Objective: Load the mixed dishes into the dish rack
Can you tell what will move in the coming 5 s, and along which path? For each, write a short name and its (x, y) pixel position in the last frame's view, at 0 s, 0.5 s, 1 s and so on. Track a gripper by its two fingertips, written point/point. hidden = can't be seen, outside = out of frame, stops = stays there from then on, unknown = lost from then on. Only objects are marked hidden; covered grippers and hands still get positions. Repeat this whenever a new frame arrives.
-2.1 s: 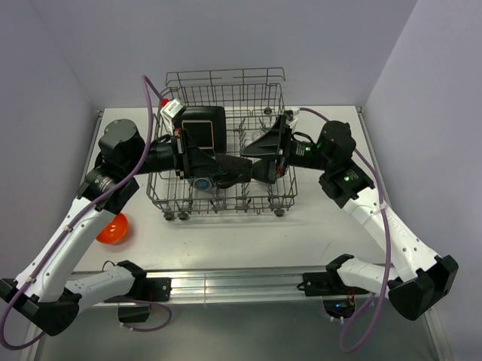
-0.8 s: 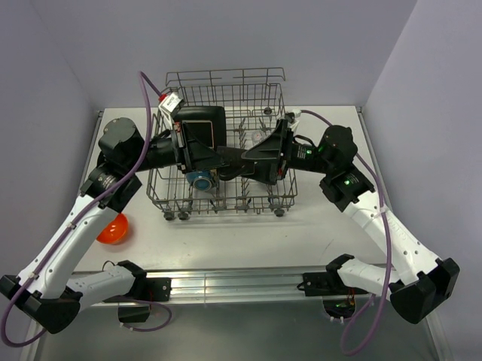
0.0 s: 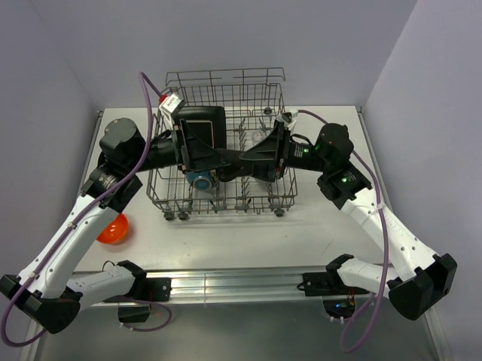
black mug: (234, 165) (240, 169) (246, 173) (251, 177) (248, 179) stops
orange bowl: (111, 228) (111, 228) (111, 228) (111, 228) (111, 228) (111, 228) (111, 228) (111, 228) (107, 225) (113, 177) (155, 150)
robot's left gripper: (228, 162)/(230, 159) (163, 149)/(180, 133) (137, 195)/(157, 173) (131, 204)/(152, 180) (135, 206)/(155, 182) (126, 229)/(141, 202) (113, 218)/(124, 196) (113, 226)/(124, 206) (118, 223)/(119, 221) (108, 153)/(109, 150) (155, 135)/(154, 133)
robot's right gripper: (240, 157)/(239, 169) (241, 159)/(250, 168) (248, 169)/(264, 171) (247, 173)/(263, 172) (241, 177)/(256, 176) (236, 175)/(260, 173) (243, 163)/(267, 159) (258, 162)/(283, 159) (269, 165)/(295, 163) (271, 159)/(298, 159) (271, 161)/(295, 157)

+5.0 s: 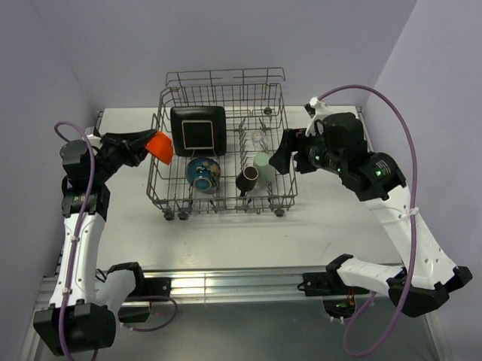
orange bowl: (159, 147) (171, 124) (173, 136) (177, 114) (170, 87) (166, 76) (159, 87) (151, 87) (147, 81) (152, 78) (172, 79)
robot's left gripper: (155, 133)/(154, 131) (164, 107)/(162, 105) (166, 121)/(164, 118) (172, 102)/(169, 100) (158, 69)/(154, 69) (152, 68)/(149, 68) (139, 83)/(135, 83) (141, 84)/(136, 84) (133, 76)/(128, 76) (142, 76)/(120, 77) (174, 124)/(141, 117)
robot's right gripper: (270, 160)/(293, 157) (238, 166)/(259, 151) (200, 172)/(215, 163) (202, 146)/(240, 140) (241, 166)/(242, 175) (200, 114)/(193, 121) (184, 97)/(175, 101) (174, 92)/(168, 93) (164, 78)/(157, 79) (158, 77)/(158, 77) (170, 82)/(169, 82)

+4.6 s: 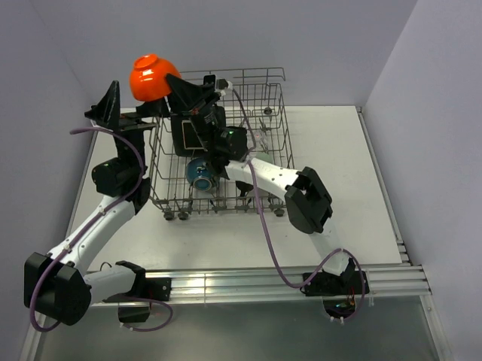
orange bowl: (154, 77) (178, 80) (217, 69) (229, 80) (235, 86) (238, 87) (242, 89) (243, 93) (244, 99) (244, 104) (243, 106)
robot's left gripper: (158, 80)/(118, 81) (172, 139)/(139, 132) (187, 132)/(160, 118) (198, 127)/(177, 107) (192, 123)/(172, 103) (186, 117)/(166, 98) (183, 116)/(164, 97) (181, 116)/(163, 96) stops
robot's right gripper: (163, 76)/(162, 76) (182, 76)/(181, 76) (214, 63)/(214, 63) (224, 71)/(225, 71) (231, 75)/(231, 76) (237, 81)/(237, 82) (237, 79)/(237, 80) (237, 85)/(237, 86) (237, 87)/(238, 88) (236, 87)/(240, 95) (234, 87)/(243, 101)

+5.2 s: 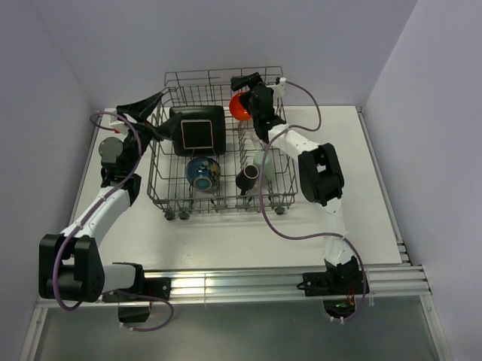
robot's left gripper: (180, 113)/(161, 94) (180, 111)/(161, 92) (181, 111)/(162, 92) (181, 111)/(163, 92) (182, 112)/(164, 92) (183, 113)/(165, 93) (183, 112)/(165, 92) (185, 111)/(167, 91) (188, 112)/(171, 92) stops
robot's right gripper: (232, 80)/(243, 96) (243, 71)/(243, 71) (246, 83)/(246, 83) (245, 93)/(245, 93) (244, 90)/(246, 91) (244, 85)/(244, 86) (243, 89)/(243, 89) (246, 102)/(246, 102) (237, 103)/(250, 109) (223, 97)/(233, 101) (228, 103)/(236, 106)

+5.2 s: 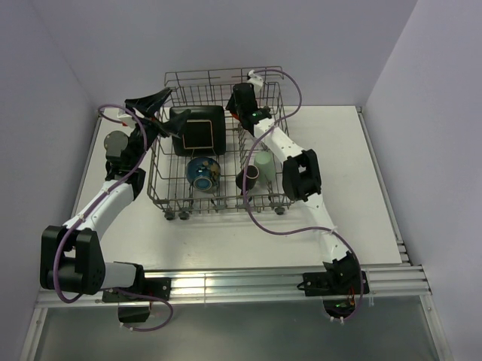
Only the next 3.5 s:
orange bowl: (243, 106) (244, 106) (246, 106) (253, 108) (258, 108) stops
robot's left gripper: (188, 110)/(170, 90) (188, 110)/(170, 90) (188, 110)/(170, 90) (189, 110)/(171, 90) (189, 108)/(171, 88) (190, 109)/(171, 89) (191, 111)/(174, 89) (184, 96)/(183, 69)
robot's right gripper: (228, 103)/(235, 105) (230, 102)/(231, 103) (233, 104)/(234, 104) (246, 111)/(246, 111) (243, 113)/(246, 117) (240, 109)/(245, 115) (244, 95)/(253, 103) (256, 91)/(279, 100)

